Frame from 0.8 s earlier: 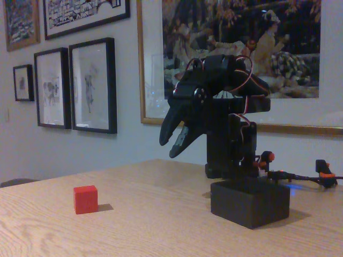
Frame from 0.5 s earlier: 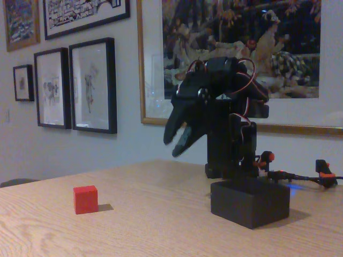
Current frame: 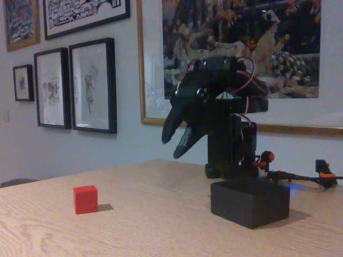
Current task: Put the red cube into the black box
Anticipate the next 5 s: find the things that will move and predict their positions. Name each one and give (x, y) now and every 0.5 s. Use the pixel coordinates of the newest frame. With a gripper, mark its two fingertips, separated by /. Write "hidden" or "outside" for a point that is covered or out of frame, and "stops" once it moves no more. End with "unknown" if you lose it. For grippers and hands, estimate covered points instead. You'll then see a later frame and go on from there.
red cube: (86, 200) (86, 200) (86, 200) (86, 200) (89, 199) (94, 199) (96, 197) (117, 160) (163, 125) (228, 115) (252, 132)
black gripper: (164, 142)/(176, 157) (113, 140)/(138, 154) (72, 159)/(112, 174) (67, 173)/(111, 186) (71, 189)/(114, 198) (76, 200)/(112, 206) (80, 204)/(107, 208) (103, 165)/(127, 171) (159, 129)/(168, 136) (237, 121)/(225, 125) (265, 140)/(246, 142)

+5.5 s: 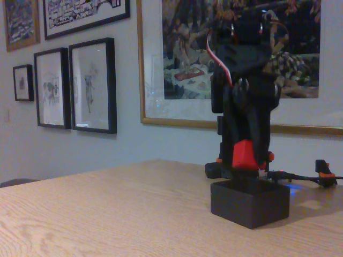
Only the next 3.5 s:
red cube: (248, 156) (243, 156) (260, 202) stops
black gripper: (262, 164)/(241, 165) (254, 164)/(238, 165) (262, 154)/(244, 166) (220, 151)/(215, 165) (177, 149)/(186, 165) (152, 147)/(169, 164) stops

